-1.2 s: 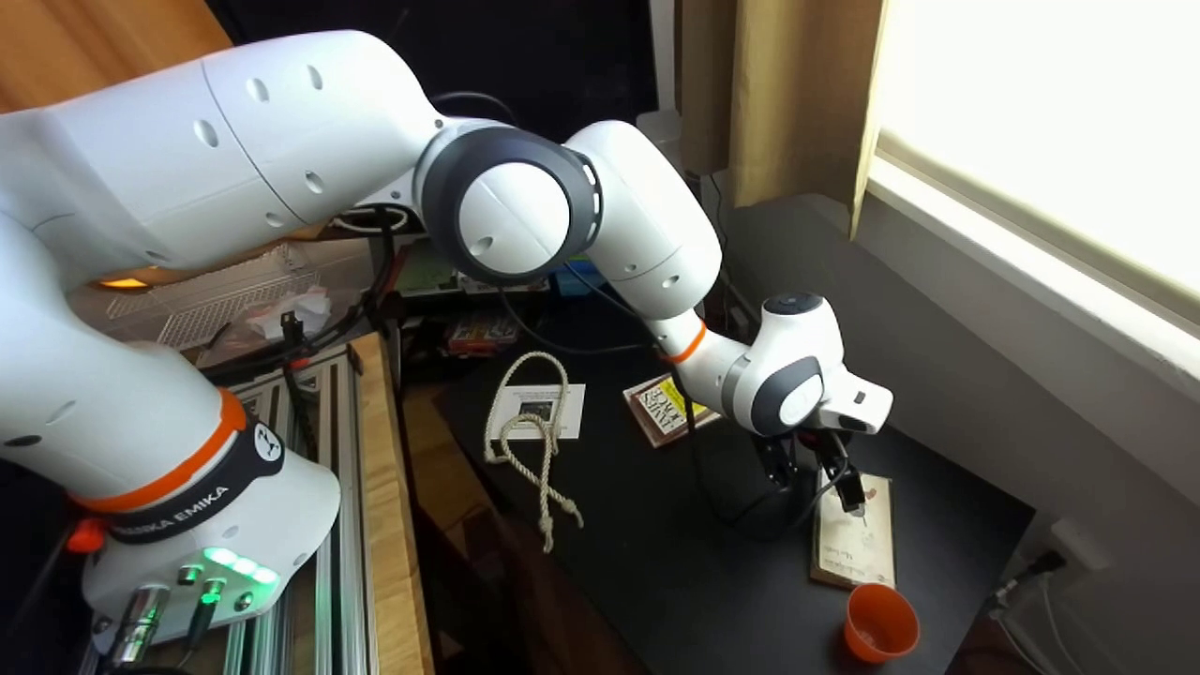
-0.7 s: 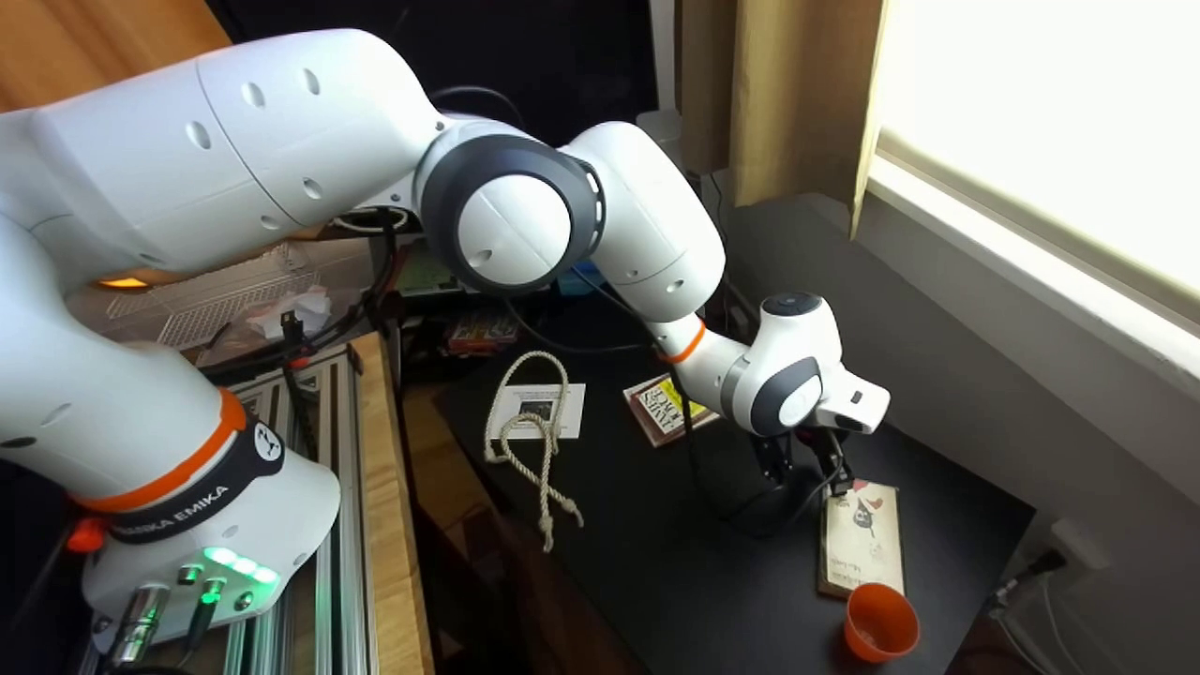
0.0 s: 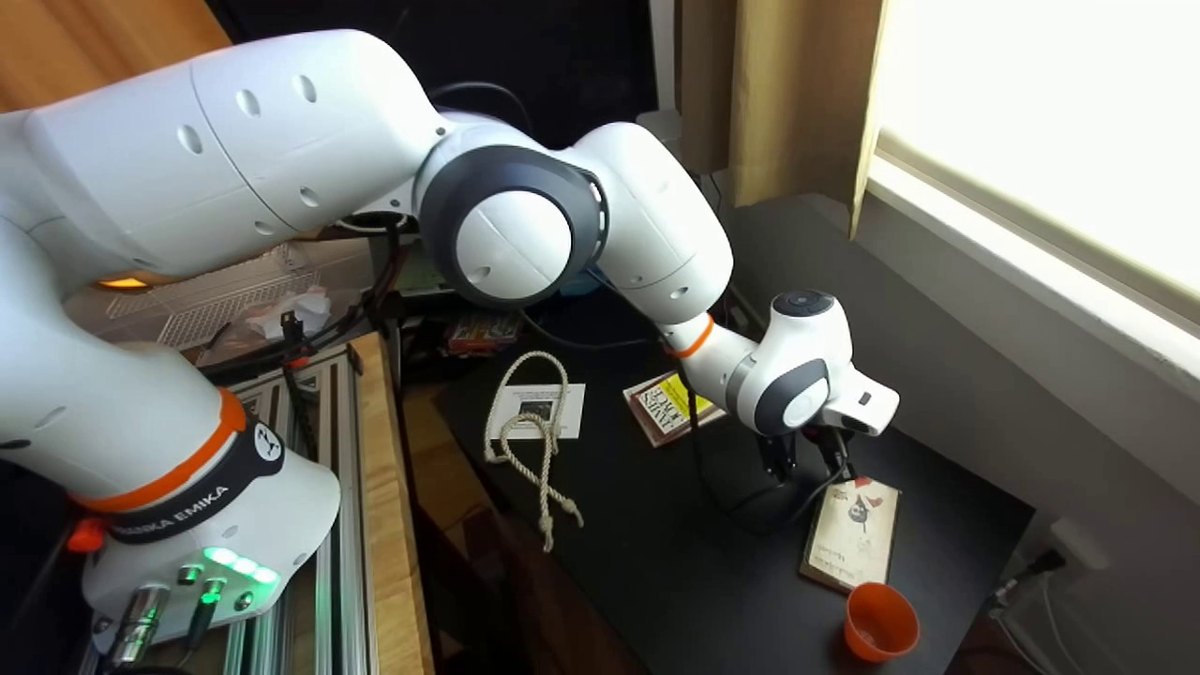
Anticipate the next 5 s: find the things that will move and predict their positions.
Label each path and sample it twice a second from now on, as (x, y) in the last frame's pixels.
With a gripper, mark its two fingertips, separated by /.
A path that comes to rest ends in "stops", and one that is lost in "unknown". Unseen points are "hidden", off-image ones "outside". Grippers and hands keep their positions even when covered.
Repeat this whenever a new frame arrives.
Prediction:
cream paperback book: (851, 534) (847, 507) (834, 466) (816, 433) (787, 407) (773, 379) (737, 362) (699, 346) (664, 337) (658, 369) (675, 383)
gripper: (841, 479)/(840, 478) (836, 449)/(835, 448) (836, 410)/(835, 410) (825, 379)/(825, 379) (798, 353)/(797, 352) (786, 328)/(786, 327) (771, 297)/(771, 297) (729, 276)/(729, 275) (686, 291)/(686, 291) (685, 327)/(685, 327) (696, 335)/(695, 335)

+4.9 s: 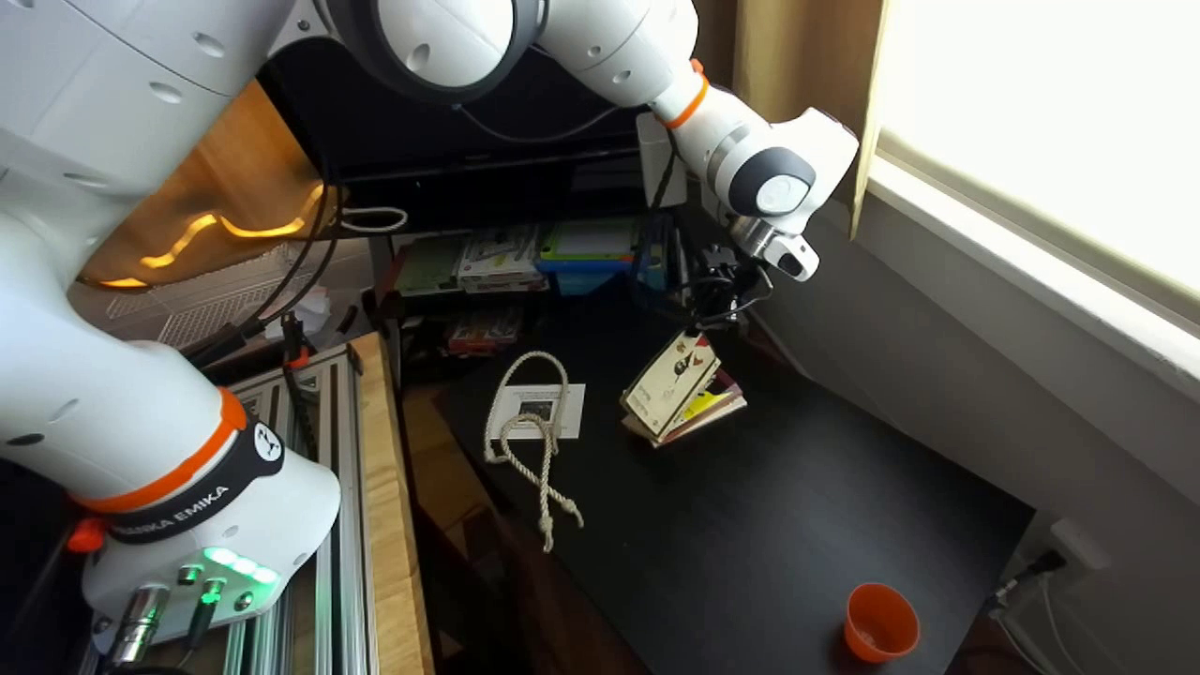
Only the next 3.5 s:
gripper: (692, 336)/(692, 335) (707, 334)/(707, 334) (715, 337)/(715, 336) (718, 337)/(718, 337) (715, 340)/(715, 339) (712, 347)/(718, 332) (715, 338)/(726, 306) (737, 310)/(730, 272)

